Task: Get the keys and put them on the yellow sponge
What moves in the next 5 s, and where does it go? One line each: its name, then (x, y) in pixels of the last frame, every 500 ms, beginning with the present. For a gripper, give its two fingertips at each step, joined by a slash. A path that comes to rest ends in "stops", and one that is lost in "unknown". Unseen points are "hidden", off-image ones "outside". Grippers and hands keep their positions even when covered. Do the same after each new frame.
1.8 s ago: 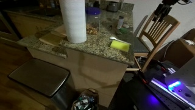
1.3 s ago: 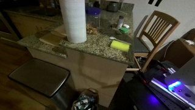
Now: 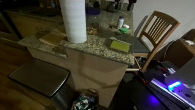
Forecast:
metal keys: (111, 27) (111, 27) (111, 27) (111, 27) (111, 27) (111, 27) (111, 27) (111, 27) (110, 24) (110, 13) (112, 4)
gripper: (127, 11)/(116, 9) (120, 14)/(109, 12) (118, 18)/(107, 16) (114, 24)/(106, 21) (114, 25)/(107, 22) (114, 28)/(107, 24) (116, 29)/(110, 25) (113, 28)/(110, 26) (111, 26)/(110, 25) (110, 11)/(108, 10) (114, 0)/outside

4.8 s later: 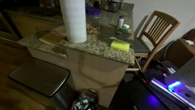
metal keys: (112, 4) hidden (143, 1) (146, 1) (149, 2) (136, 1) (130, 5) (126, 20) (124, 28) (123, 32) (123, 33)
gripper: (110, 4)/(108, 2) outside outside outside outside outside outside (129, 21)/(126, 21) (128, 21)/(126, 21) (127, 28)/(124, 28) (127, 29)/(124, 30)

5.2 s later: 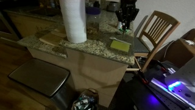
metal keys: (123, 34) (126, 35) (123, 34) (123, 23) (124, 11) (120, 20) (119, 33) (120, 39) (121, 43) (121, 44) (123, 45)
gripper: (127, 29)/(124, 30) (130, 30)/(127, 31) (127, 30)/(124, 30) (122, 18)/(120, 18) outside (124, 15)/(122, 15) (121, 32)/(119, 32) (122, 33)/(120, 34) (123, 41)/(121, 42) (123, 42)/(121, 42) (128, 43)/(122, 44)

